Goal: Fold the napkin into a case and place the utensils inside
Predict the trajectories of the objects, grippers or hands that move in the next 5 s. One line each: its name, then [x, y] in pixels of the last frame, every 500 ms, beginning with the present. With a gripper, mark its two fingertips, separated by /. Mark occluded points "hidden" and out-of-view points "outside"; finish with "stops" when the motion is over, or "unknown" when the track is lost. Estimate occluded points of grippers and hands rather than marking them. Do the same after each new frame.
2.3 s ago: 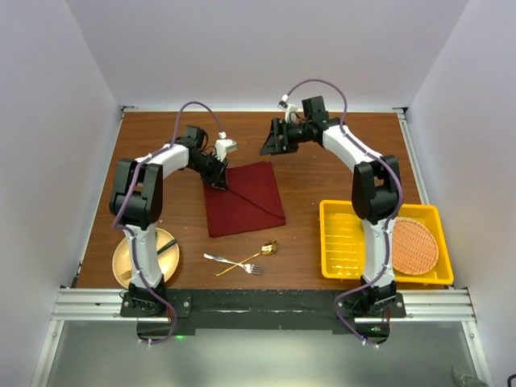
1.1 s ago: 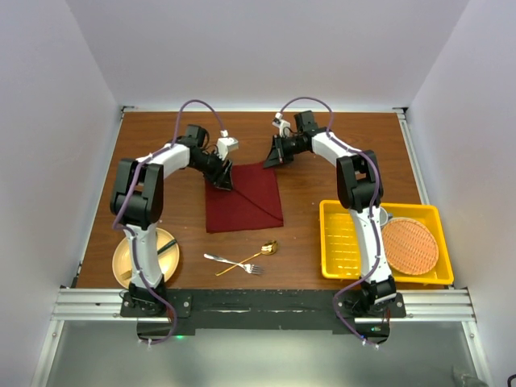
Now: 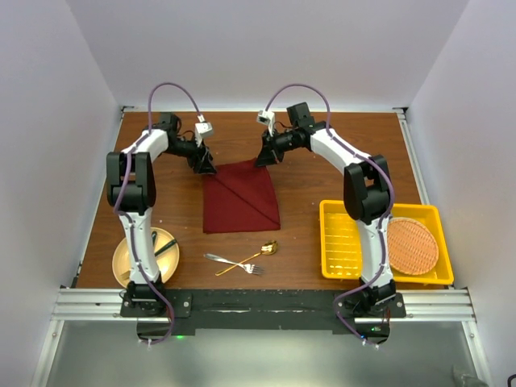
dark red napkin: [240, 198] [243, 197] [245, 198] [245, 198] [240, 135] [245, 128] [251, 170] [251, 187] [249, 188] [246, 188] [239, 188]
robot's left gripper: [213, 159]/[217, 171] [213, 165]/[215, 172] [213, 171]/[214, 174] [213, 172]/[213, 172] [206, 108]/[206, 108] [209, 158]/[209, 158] [212, 193]/[212, 193] [206, 195]/[208, 210] [230, 192]/[232, 201] [235, 211]/[235, 213] [237, 202]/[239, 210]
robot's right gripper: [255, 165]/[255, 165] [253, 165]/[253, 165] [253, 166]/[253, 166] [253, 165]/[253, 165] [267, 108]/[267, 108] [265, 157]/[265, 156] [268, 201]/[268, 201] [281, 206]/[274, 185] [289, 176]/[294, 171] [279, 177]/[282, 177] [276, 166]/[282, 166]

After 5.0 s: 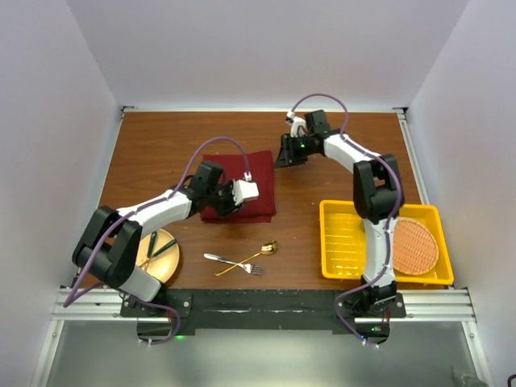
dark red napkin: [239, 188] [238, 188] [237, 185] [236, 182] stops
robot's left gripper: [237, 202]/[239, 210] [260, 199]/[260, 210] [262, 204]/[262, 208] [264, 187]/[266, 194] [272, 190]/[274, 199] [271, 194]/[272, 197] [269, 198]/[270, 200] [266, 196]/[266, 196] [266, 195]/[266, 195] [265, 194]/[265, 194] [261, 196]/[263, 203]
robot's right gripper: [276, 166]/[282, 166] [287, 188]/[288, 188] [286, 193]/[287, 194] [287, 194]/[288, 195] [283, 203]/[284, 204] [276, 202]/[278, 204] [276, 203]/[278, 205] [272, 203]/[275, 205] [271, 203]/[271, 203] stops

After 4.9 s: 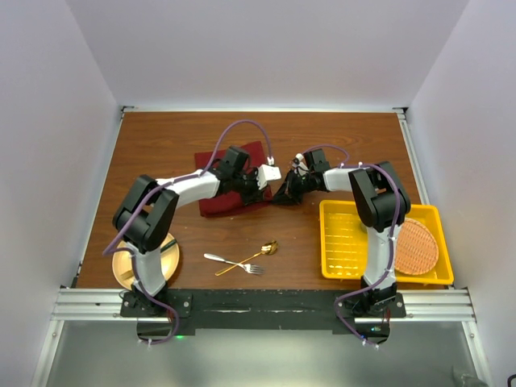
dark red napkin: [233, 181] [236, 182] [237, 182] [237, 182] [237, 184] [238, 185] [240, 185] [240, 186] [240, 190] [240, 196] [240, 201]
robot's left gripper: [263, 197]/[263, 198] [245, 180]/[249, 187] [230, 197]/[234, 203] [221, 209]/[223, 212] [215, 209]/[219, 215] [235, 209]/[241, 210] [230, 210]/[233, 207] [229, 184]/[232, 185] [228, 198]/[229, 198] [228, 185]/[230, 186] [231, 177]/[234, 176]
robot's right gripper: [271, 203]/[271, 203] [274, 206]/[274, 206] [277, 186]/[283, 188] [257, 199]/[261, 200] [261, 203]/[265, 204] [242, 192]/[247, 195] [255, 210]/[260, 214] [259, 158]/[263, 161] [261, 177]/[264, 180] [261, 167]/[263, 169] [257, 168]/[260, 173]

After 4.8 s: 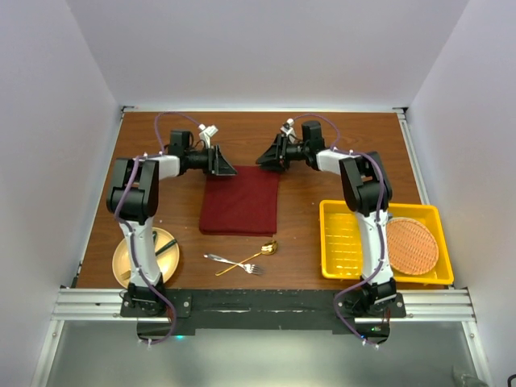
robot's left gripper: [233, 173]/[236, 173] [226, 175]/[229, 173] [201, 152]/[207, 153] [200, 167]/[207, 167] [208, 164]/[208, 164] stops
robot's right gripper: [256, 163]/[259, 168] [257, 156]/[260, 160] [274, 151]/[281, 153] [271, 163]/[277, 165] [267, 163]/[267, 163] [268, 160]/[268, 160] [265, 163]/[265, 163] [270, 163]/[276, 159] [271, 164]/[277, 162] [267, 167]/[271, 167] [268, 167]/[268, 167]

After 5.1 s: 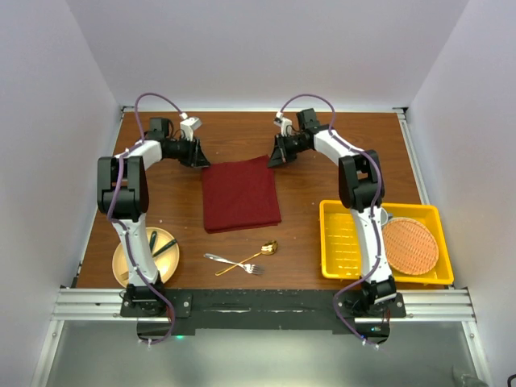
dark red napkin: [240, 195] [239, 200] [238, 207] [237, 212] [239, 211] [242, 210] [245, 209] [251, 206] stops
robot's left gripper: [206, 162]/[210, 164] [190, 157]/[199, 160] [187, 162]/[197, 165] [193, 161]/[202, 171] [234, 164]/[232, 182] [245, 176]/[241, 189] [240, 176]/[240, 176] [236, 175]/[236, 175] [239, 165]/[239, 177] [245, 166]/[244, 177] [246, 178]/[246, 178]
robot's right gripper: [267, 166]/[267, 166] [258, 174]/[258, 174] [266, 196]/[266, 196] [270, 203]/[270, 203] [275, 204]/[275, 204] [277, 204]/[277, 204] [273, 190]/[273, 190] [274, 182]/[274, 182] stops

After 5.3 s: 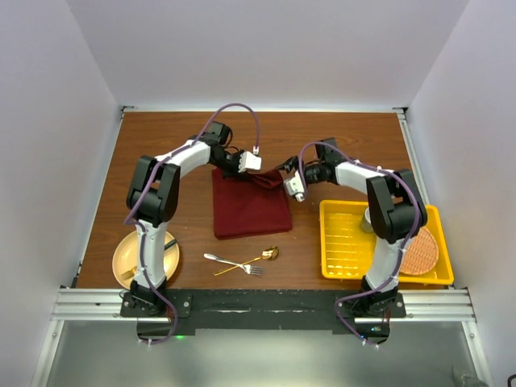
robot's left gripper: [245, 177]/[245, 177] [245, 176]/[245, 176] [245, 175]/[245, 175] [245, 176]/[245, 176] [245, 176]/[245, 176] [245, 175]/[245, 175] [246, 174]/[246, 174] [250, 179]/[250, 179] [249, 191]/[249, 191] stops
robot's right gripper: [280, 186]/[275, 169] [280, 173]/[287, 151] [282, 179]/[294, 164] [285, 178]/[287, 177] [276, 188]/[278, 188] [274, 191]/[276, 192] [282, 188]/[284, 189] [282, 188]/[283, 189] [282, 188]/[284, 189] [282, 181]/[286, 184] [277, 155]/[288, 159]

